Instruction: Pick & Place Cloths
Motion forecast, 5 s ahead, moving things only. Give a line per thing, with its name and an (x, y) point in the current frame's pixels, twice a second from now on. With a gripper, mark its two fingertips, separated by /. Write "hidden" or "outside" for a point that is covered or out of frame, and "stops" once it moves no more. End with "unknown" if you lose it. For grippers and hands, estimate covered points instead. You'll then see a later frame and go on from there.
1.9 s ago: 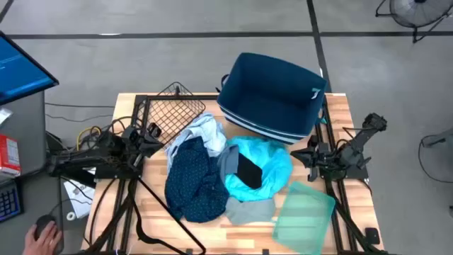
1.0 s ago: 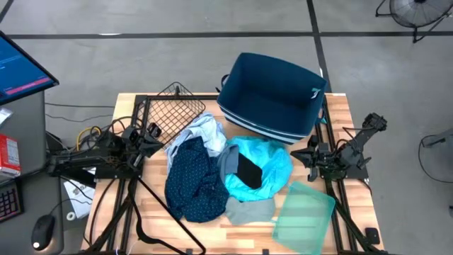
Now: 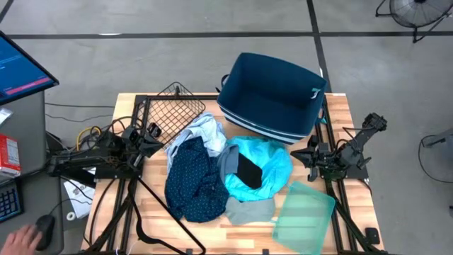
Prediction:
robot's left gripper: (164, 145)/(164, 145) (164, 145)/(164, 145) (164, 145)/(164, 145) (164, 145)/(164, 145) (164, 145)/(164, 145) (164, 145)/(164, 145) (164, 145)/(164, 145) (163, 144)/(163, 144) (147, 125)/(147, 125) (159, 109)/(158, 111) (210, 133)/(201, 146)

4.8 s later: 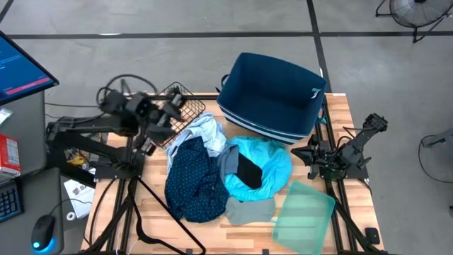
navy dotted shirt: (195, 183) (195, 183) (195, 183) (195, 183) (195, 183) (195, 184) (195, 184) (197, 183) (202, 167) (203, 151) (210, 136)
robot's left gripper: (189, 121)/(181, 132) (211, 152)/(204, 164) (217, 182)/(206, 196) (216, 177)/(208, 191) (210, 170)/(207, 184) (200, 167)/(198, 179) (200, 174)/(200, 175) (208, 162)/(208, 162) (202, 134)/(201, 134) (199, 118)/(199, 119) (207, 95)/(207, 95)
robot's right gripper: (291, 150)/(291, 150) (291, 150)/(291, 150) (291, 150)/(291, 148) (291, 153)/(292, 145) (290, 154)/(292, 145) (291, 152)/(292, 143) (291, 151)/(292, 143) (293, 150)/(294, 142) (302, 142)/(303, 131) (304, 128)/(309, 116) (297, 126)/(305, 110)

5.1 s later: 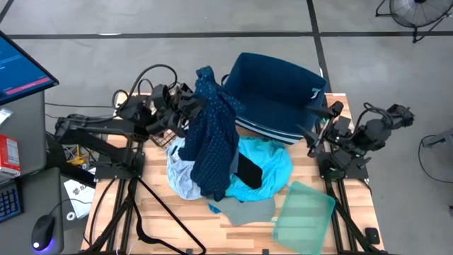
navy dotted shirt: (212, 134) (214, 127) (216, 120) (215, 120) (215, 119) (233, 101) (247, 92) stops
robot's left gripper: (209, 92)/(209, 92) (212, 82)/(212, 82) (210, 64)/(210, 65) (211, 69)/(211, 70) (211, 86)/(211, 87) (225, 117)/(225, 117) (250, 102)/(250, 103) (250, 84)/(251, 89) (248, 84)/(248, 89) (239, 79)/(239, 85) (241, 77)/(241, 82)
robot's right gripper: (294, 125)/(303, 108) (266, 131)/(276, 108) (231, 136)/(240, 112) (206, 130)/(216, 109) (211, 110)/(214, 106) (241, 67)/(241, 66) (245, 67)/(245, 67) (241, 100)/(241, 100) (245, 114)/(245, 114) (254, 97)/(255, 94) (255, 95)/(263, 79)

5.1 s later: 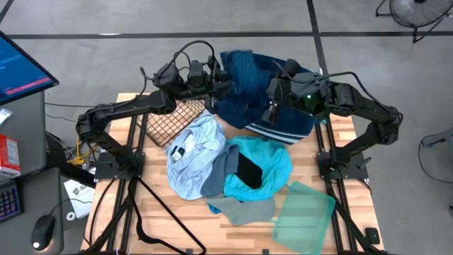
navy dotted shirt: (243, 89) (244, 101) (245, 98) (268, 88) (284, 82) (272, 95) (262, 106) stops
robot's left gripper: (241, 76)/(241, 81) (245, 95)/(244, 100) (240, 85)/(239, 90) (237, 80)/(236, 86) (231, 76)/(231, 81) (209, 71)/(208, 76) (199, 70)/(198, 76) (202, 75)/(201, 80) (207, 86)/(205, 96) (215, 121)/(216, 133) (221, 134)/(223, 144)
robot's right gripper: (253, 93)/(262, 75) (238, 102)/(242, 87) (247, 85)/(247, 85) (302, 37)/(302, 37) (280, 61)/(280, 61) (263, 91)/(264, 91) (266, 105)/(266, 104) (266, 111)/(268, 107) (263, 106)/(270, 94) (279, 96)/(288, 84) (283, 98)/(291, 85)

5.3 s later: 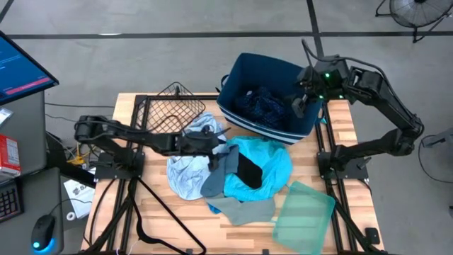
blue-grey sock: (222, 170) (222, 170) (221, 170) (217, 136) (211, 133) (209, 132) (209, 132) (209, 132) (229, 135) (263, 139) (297, 142)
robot's left gripper: (227, 143)/(229, 153) (227, 146)/(229, 154) (228, 151)/(229, 151) (217, 128)/(217, 128) (209, 122)/(209, 122) (209, 122)/(209, 122) (213, 119)/(213, 119) (215, 118)/(215, 118) (216, 120)/(216, 120) (216, 117)/(216, 120) (217, 114)/(218, 123)
robot's right gripper: (283, 99)/(292, 87) (284, 104)/(292, 92) (283, 106)/(291, 93) (272, 109)/(278, 95) (233, 117)/(235, 100) (211, 130)/(209, 112) (209, 145)/(203, 129) (210, 138)/(205, 123) (208, 128)/(207, 125) (220, 104)/(220, 104) (285, 133)/(285, 133)

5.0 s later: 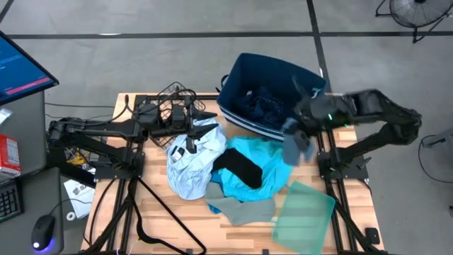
blue-grey sock: (297, 142) (298, 180) (300, 218) (302, 224) stops
robot's left gripper: (217, 114)/(218, 123) (217, 113)/(218, 121) (216, 108)/(218, 115) (217, 109)/(218, 117) (217, 113)/(219, 121) (224, 128)/(223, 142) (240, 143)/(236, 157) (248, 158)/(243, 172) (248, 162)/(243, 175) (246, 166)/(245, 169) (246, 160)/(246, 160)
robot's right gripper: (285, 133)/(285, 133) (298, 181)/(298, 181) (294, 213)/(294, 213) (298, 211)/(299, 210) (297, 216)/(304, 209) (291, 219)/(300, 205) (289, 217)/(298, 203) (288, 216)/(297, 203) (284, 212)/(294, 200) (284, 211)/(293, 199) (276, 214)/(286, 203)

